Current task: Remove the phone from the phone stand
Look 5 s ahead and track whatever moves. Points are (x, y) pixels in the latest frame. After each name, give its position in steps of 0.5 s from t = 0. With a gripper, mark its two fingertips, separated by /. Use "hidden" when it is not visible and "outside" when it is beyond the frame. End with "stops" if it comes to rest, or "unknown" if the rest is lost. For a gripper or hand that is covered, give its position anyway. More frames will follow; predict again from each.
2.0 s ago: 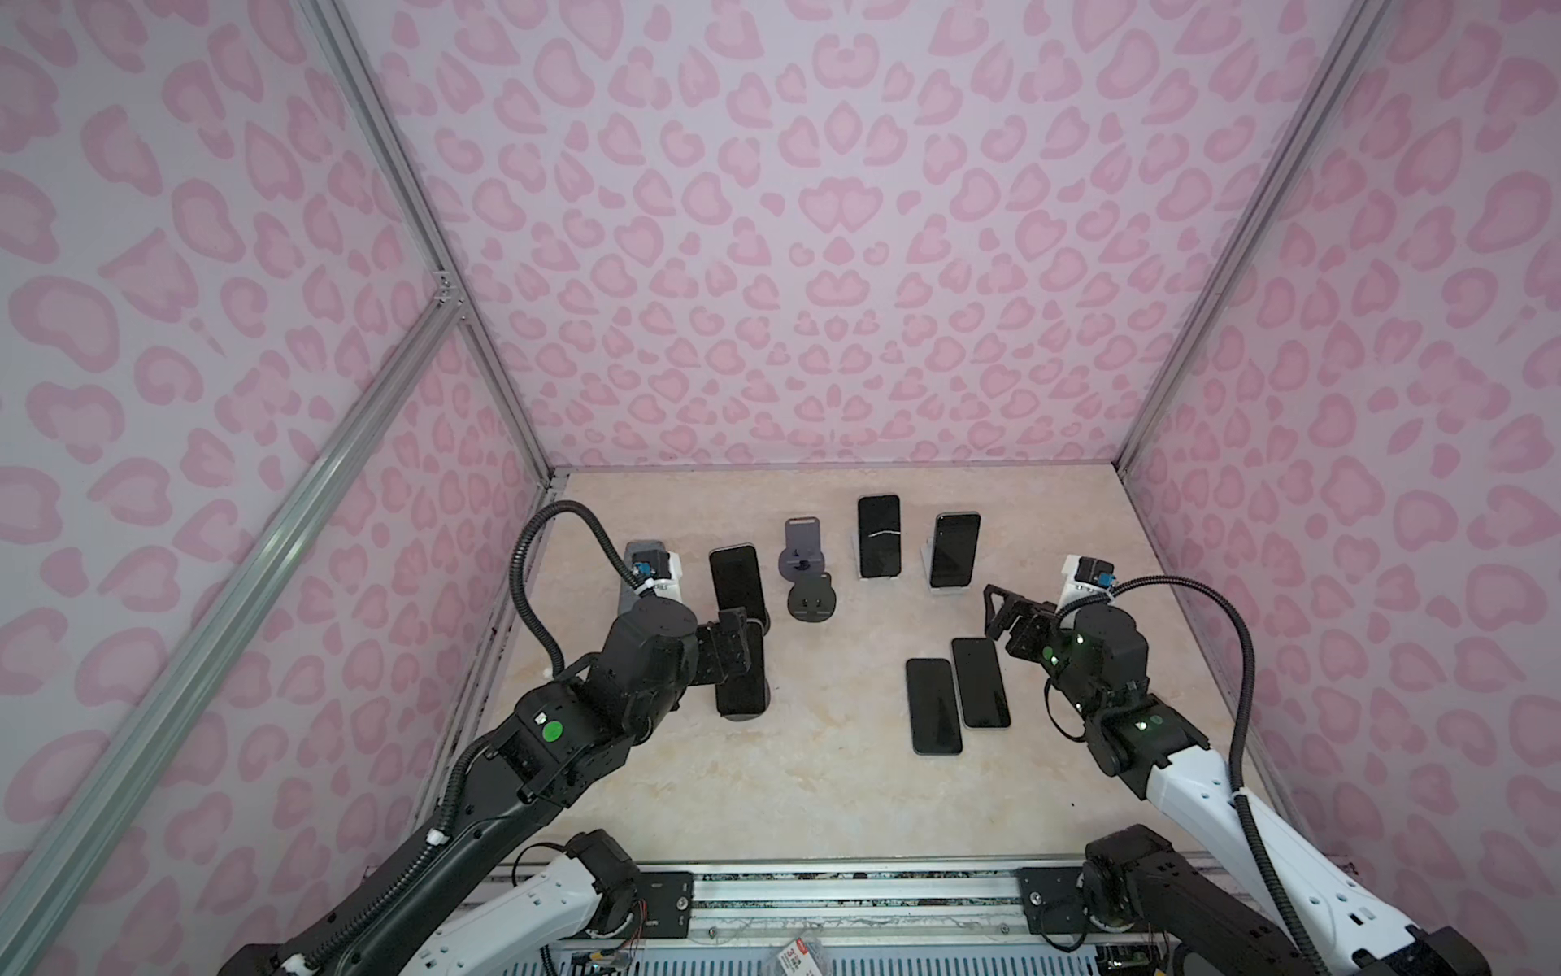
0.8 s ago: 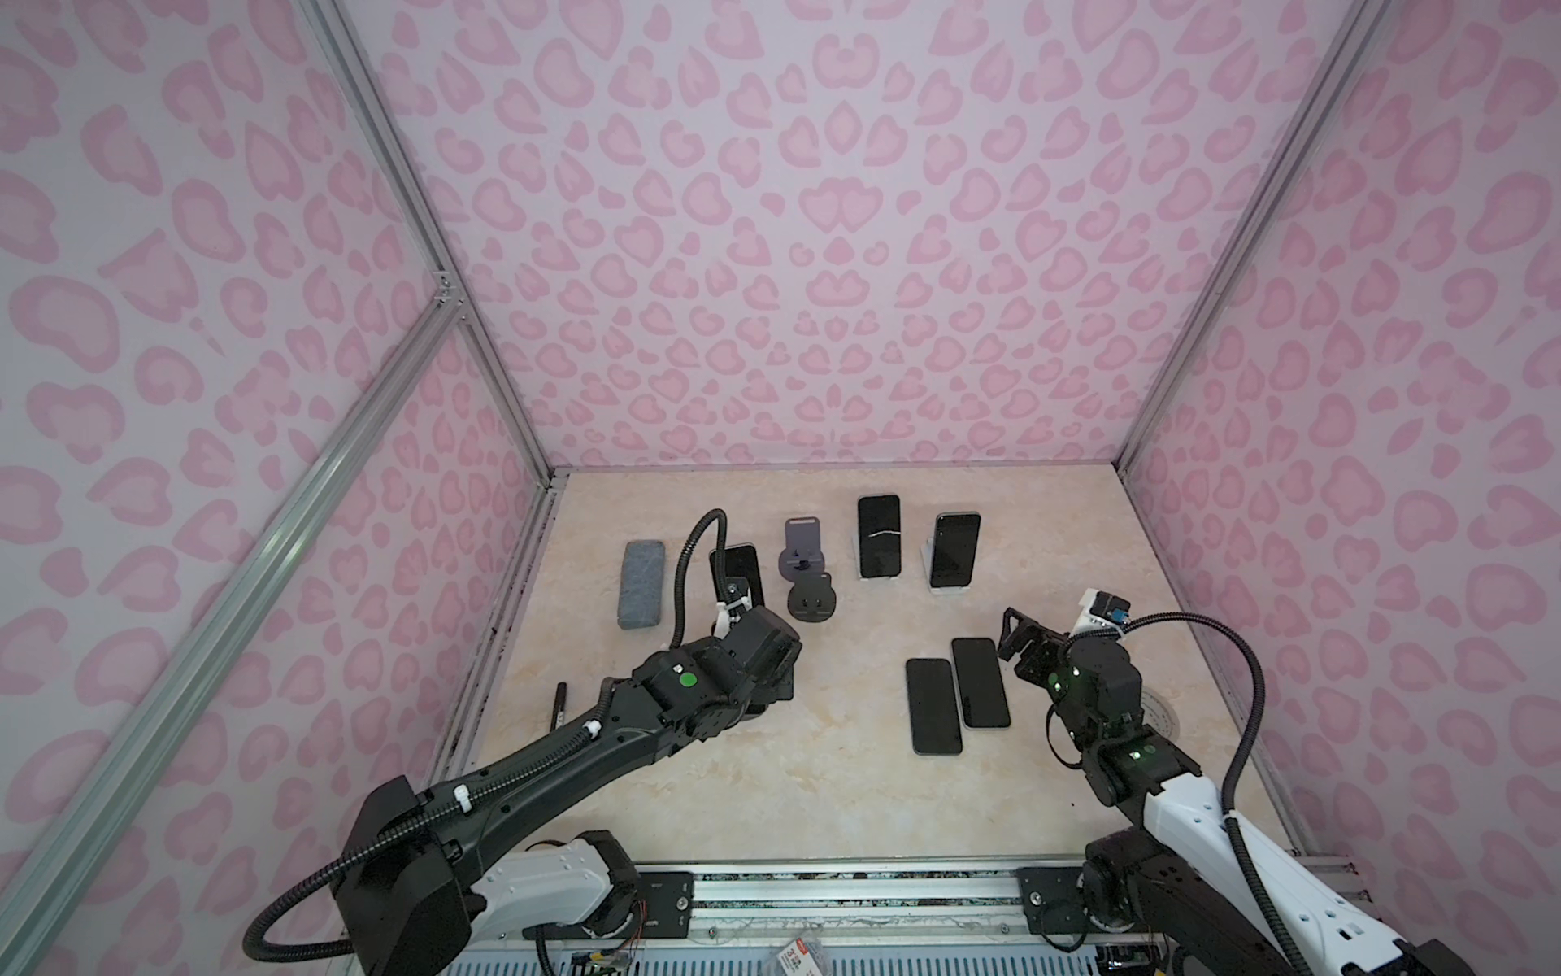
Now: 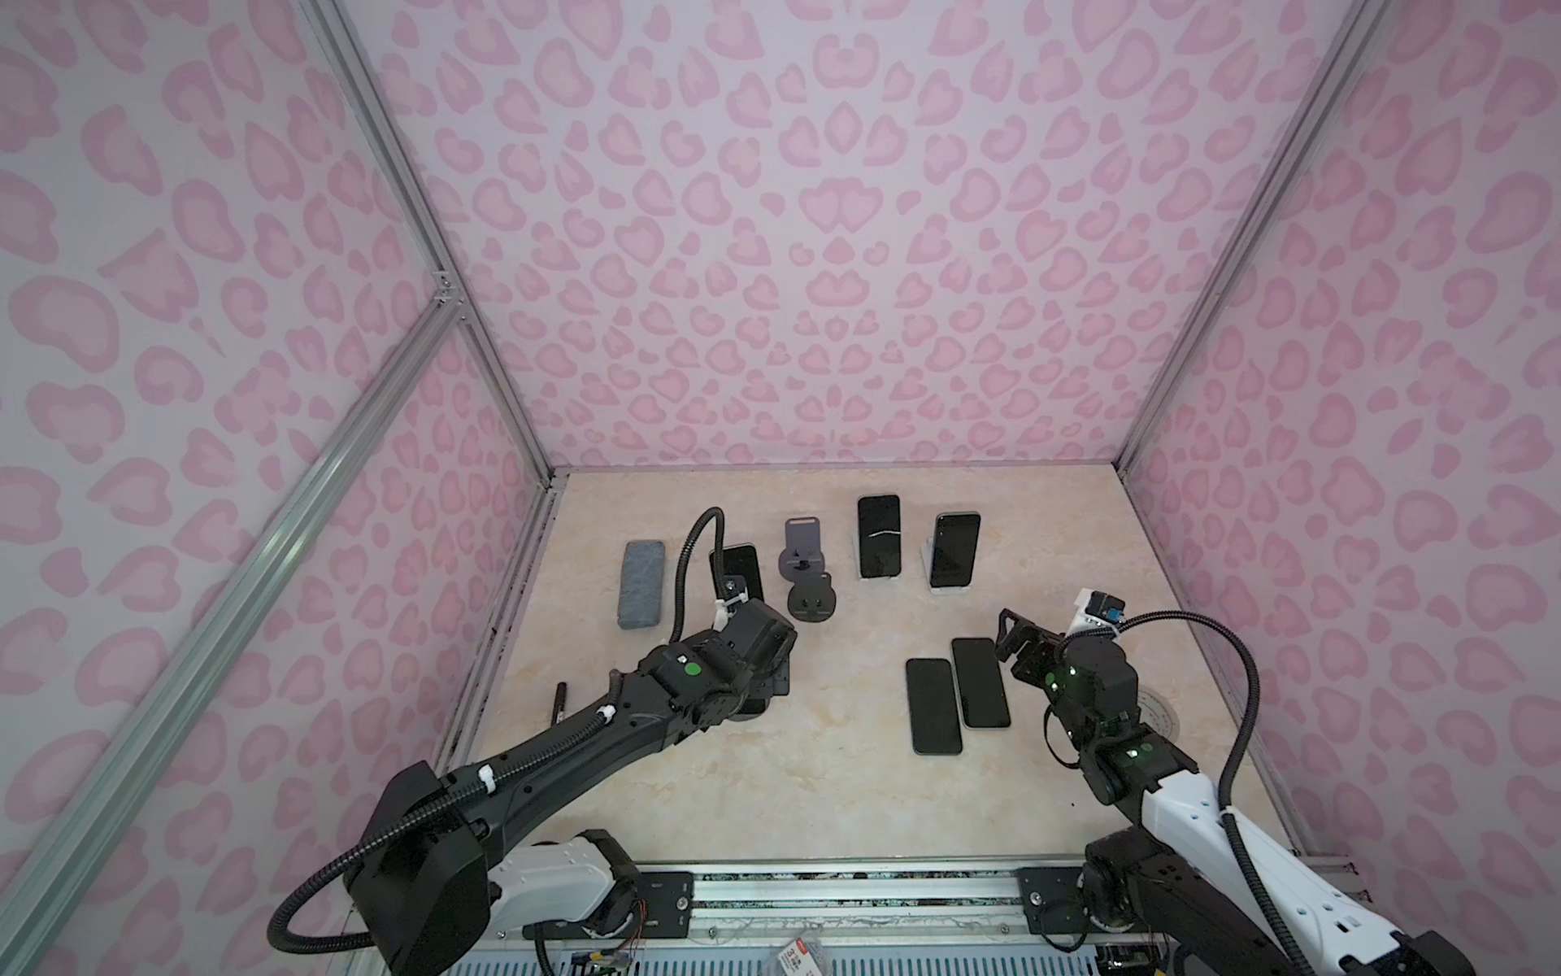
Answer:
black smartphone: (741, 669) (741, 669) (741, 669) (741, 669) (743, 665) (750, 640) hidden (856, 661) (868, 675) (875, 697) (874, 706)
robot's left gripper: (709, 656)/(774, 656) (709, 652)/(773, 651) (709, 651)/(773, 650) (711, 655)/(768, 653) (716, 650)/(766, 648) (714, 637)/(765, 636) (757, 607)/(811, 612) (818, 631)/(871, 634) (850, 660)/(899, 660) (851, 681)/(898, 681) (850, 693)/(897, 693)

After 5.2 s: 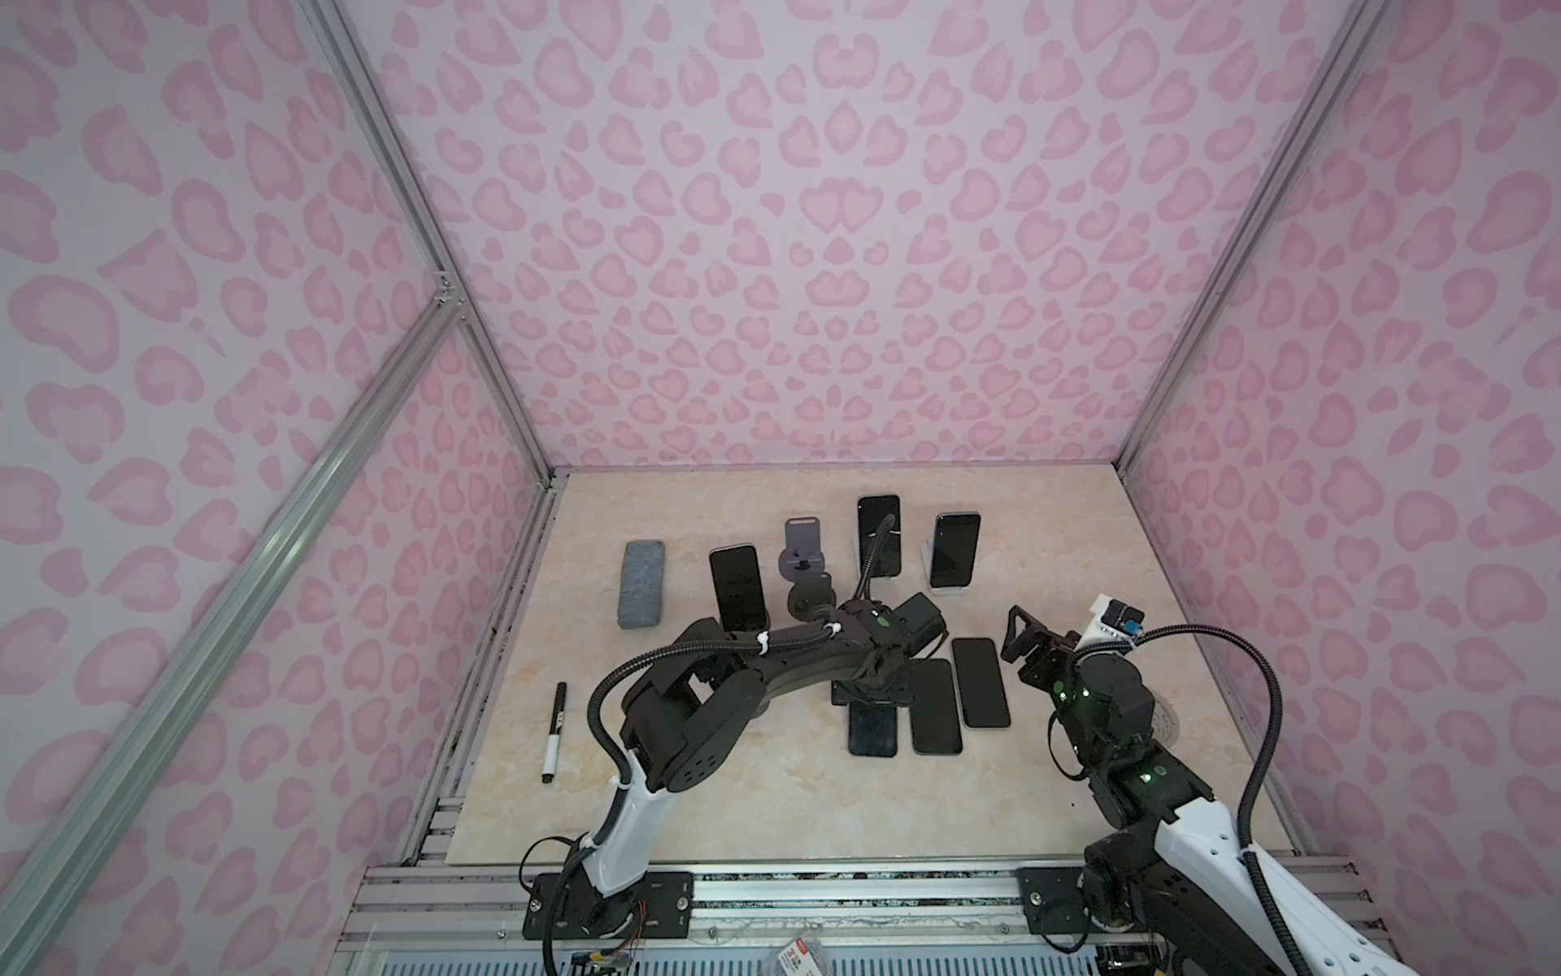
gray round-base phone stand: (744, 693) (744, 693) hidden hidden hidden hidden hidden hidden hidden hidden (697, 614)
robot's left gripper: (852, 695)/(899, 696) (849, 699)/(896, 701) (848, 701)/(898, 702) (855, 696)/(902, 695) (859, 692)/(912, 691) (818, 628)/(881, 632) (689, 685)/(759, 680) (703, 693)/(767, 688) (719, 688)/(762, 686) (716, 680)/(756, 678) (631, 597)/(672, 581)

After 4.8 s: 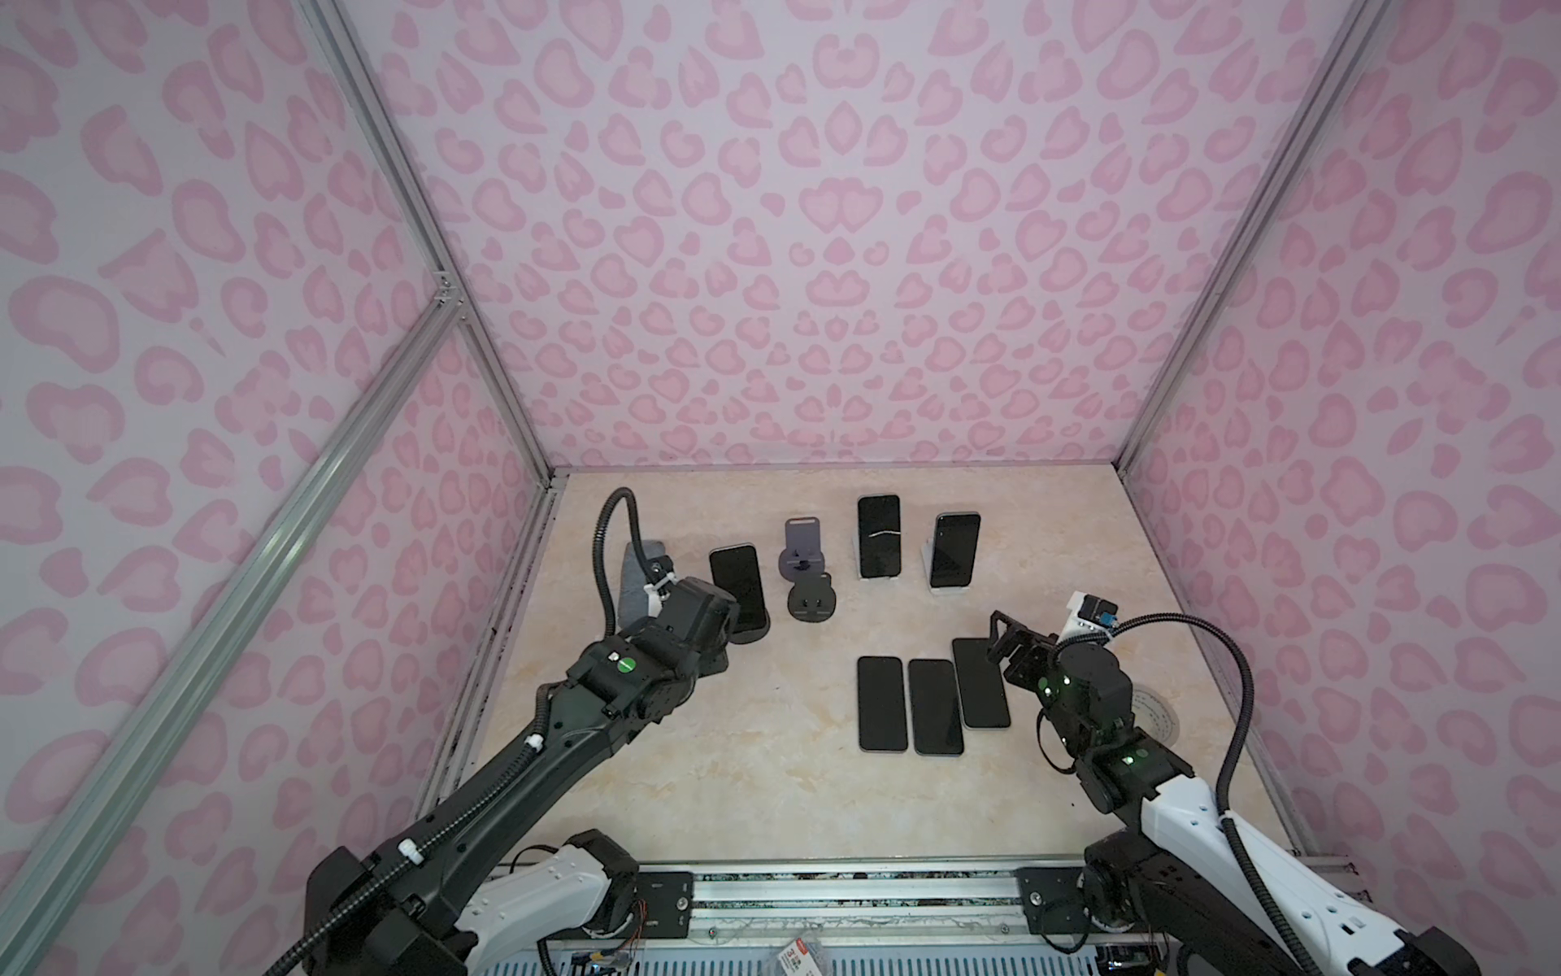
gray round-base phone stand: (705, 649) (685, 562) (685, 535) (695, 547) (695, 551) (693, 556) (693, 556) hidden hidden (693, 556) (693, 556)
robot's left gripper: (666, 640)/(708, 630) (646, 552)/(682, 538) (659, 537)/(692, 523) (676, 547)/(708, 536) (678, 550)/(710, 541) (672, 549)/(710, 539) (666, 516)/(707, 506) (667, 477)/(716, 464) (685, 570)/(755, 561) (711, 588)/(775, 577) (702, 582)/(764, 572)

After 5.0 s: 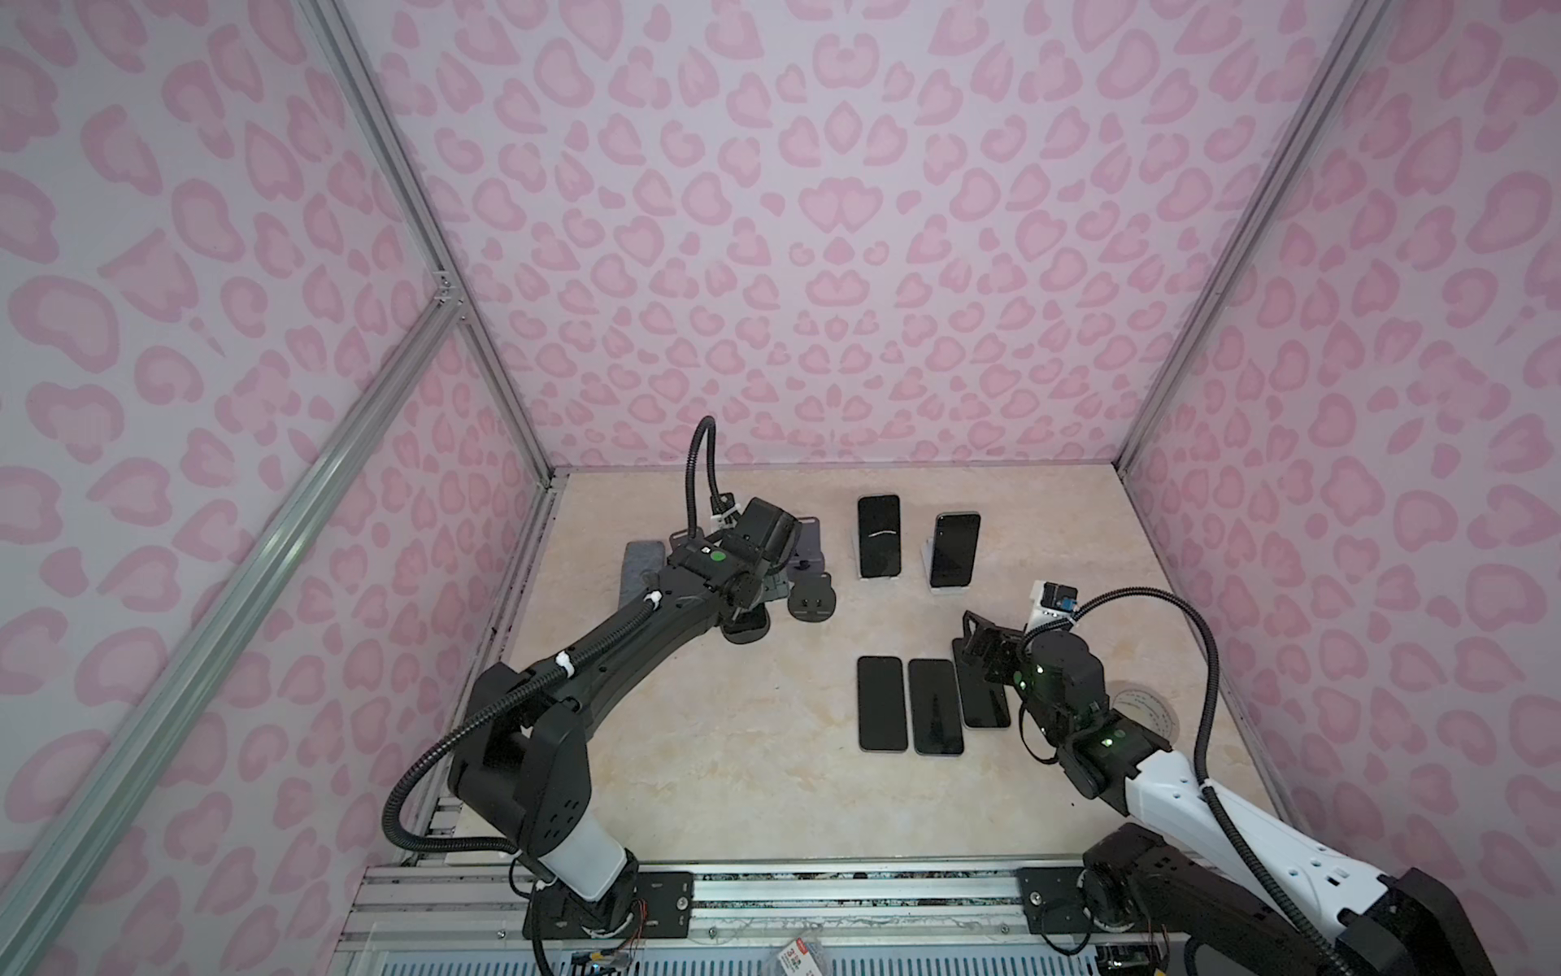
black smartphone: (739, 588) (739, 588) (739, 588) (739, 588) (739, 588) (734, 581) (760, 618) (785, 656) (807, 689) (819, 705) (822, 708)
robot's left gripper: (702, 582)/(764, 572) (702, 568)/(763, 555) (703, 567)/(763, 554) (705, 567)/(758, 554) (708, 565)/(752, 555) (703, 555)/(750, 544) (714, 559)/(765, 551) (761, 614)/(813, 616) (790, 651)/(838, 657) (806, 661)/(852, 666) (805, 668)/(851, 671)

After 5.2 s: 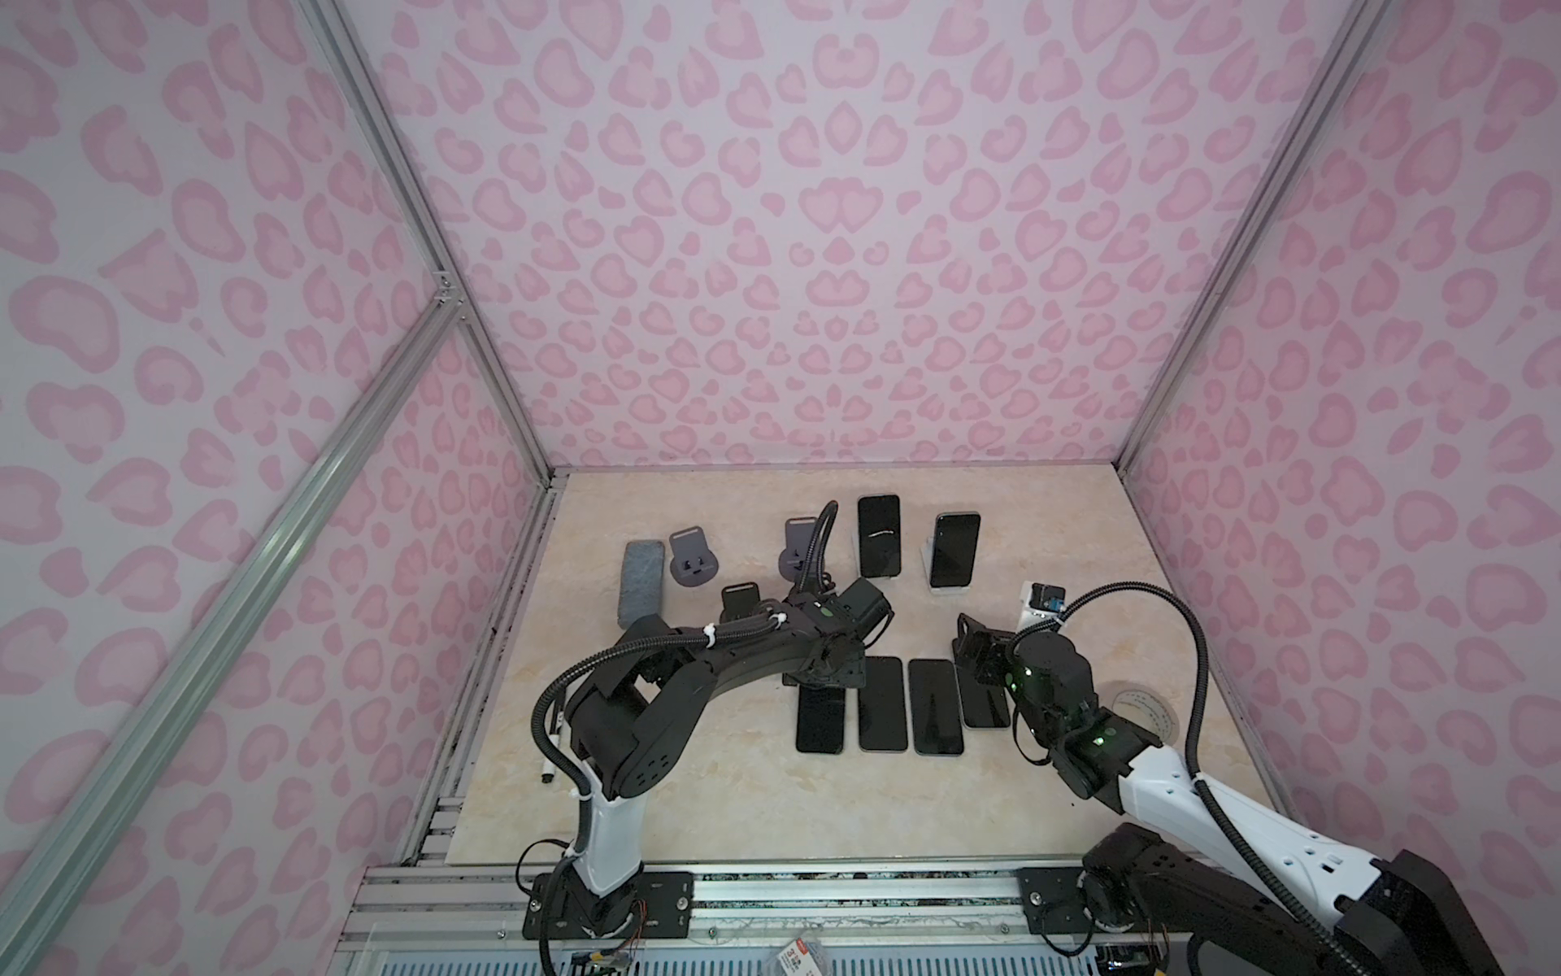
robot's left gripper: (803, 670)/(848, 671) (805, 670)/(849, 671) (805, 671)/(849, 671) (804, 671)/(850, 671) (804, 671)/(852, 672) (793, 637)/(846, 638) (757, 511)/(824, 516) (730, 528)/(794, 518) (776, 544)/(830, 534) stops
robot's right gripper: (960, 618)/(1020, 626) (960, 618)/(1019, 626) (960, 618)/(1019, 626) (960, 618)/(1020, 626) (959, 619)/(1019, 627) (961, 617)/(1021, 625) (994, 611)/(1055, 629) (998, 589)/(1060, 604) (981, 531)/(1045, 542) (947, 515)/(1006, 516) (935, 508)/(993, 506)

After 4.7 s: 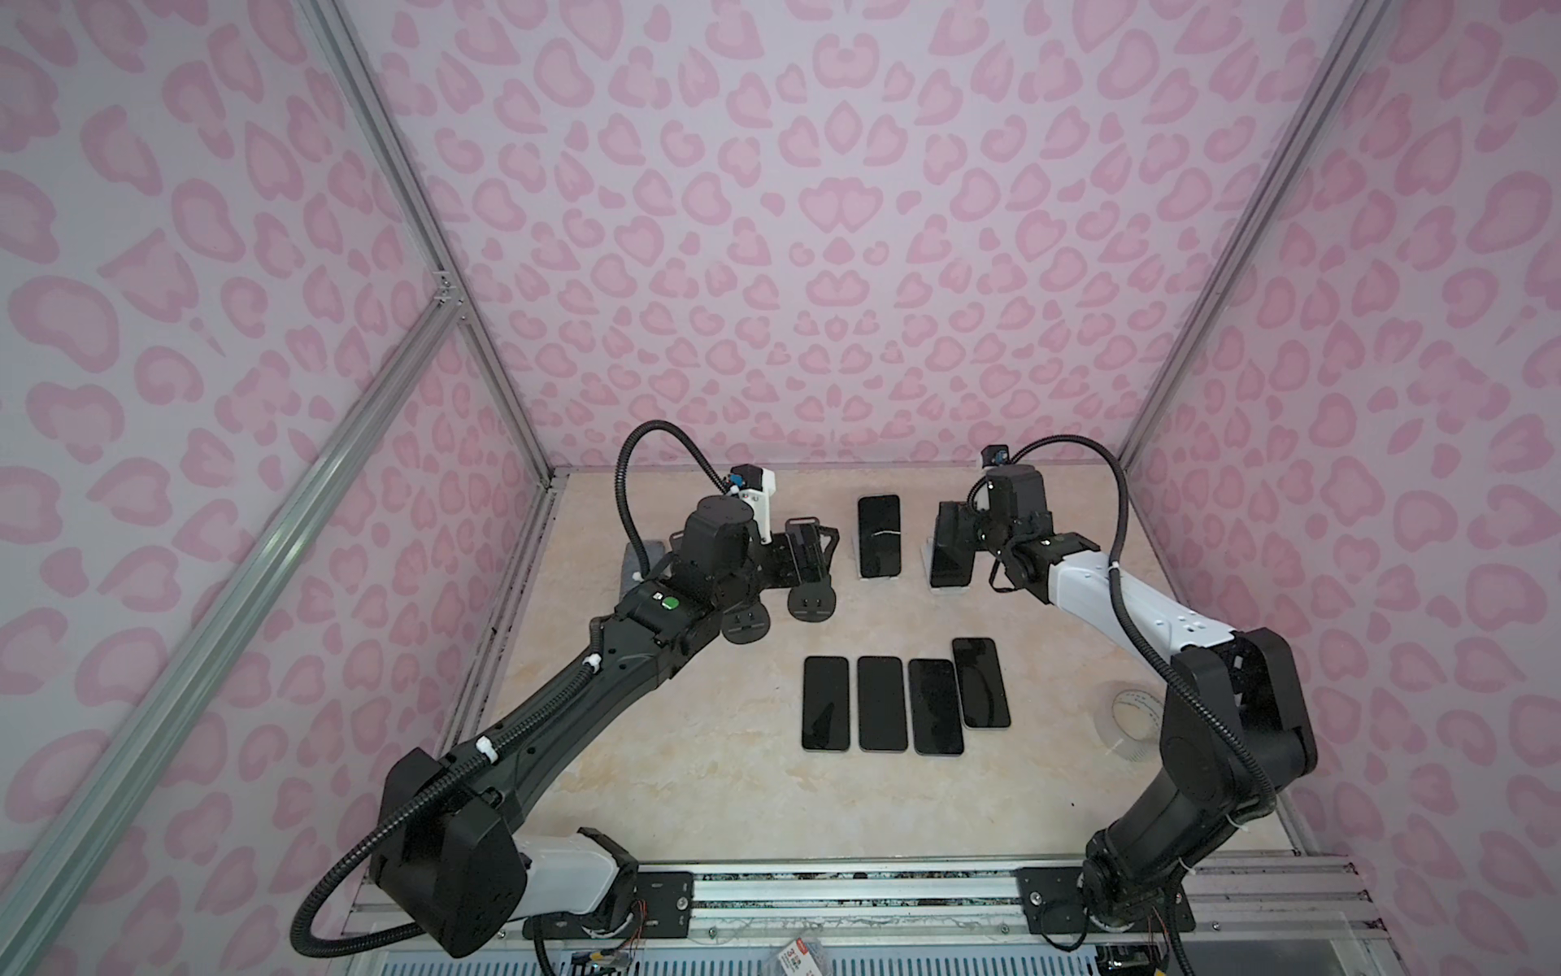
black smartphone: (954, 549) (954, 549) (954, 549) (954, 549) (954, 549) (953, 546) (949, 536) (931, 537) (870, 574) (831, 618) (801, 662)
robot's left gripper: (786, 539)/(836, 534) (785, 539)/(836, 534) (785, 539)/(835, 534) (789, 543)/(837, 537) (788, 543)/(837, 537) (787, 544)/(836, 537) (783, 541)/(831, 534) (727, 520)/(783, 506) (658, 526)/(716, 496) (622, 540)/(673, 501) (624, 542)/(675, 503)
robot's right gripper: (942, 512)/(1000, 511) (937, 503)/(994, 502) (932, 507)/(987, 506) (926, 522)/(978, 522) (929, 531)/(974, 531) (930, 533)/(971, 531) (931, 518)/(973, 517) (916, 516)/(959, 514) (851, 553)/(898, 545) (761, 637)/(809, 627) (742, 665)/(790, 661)

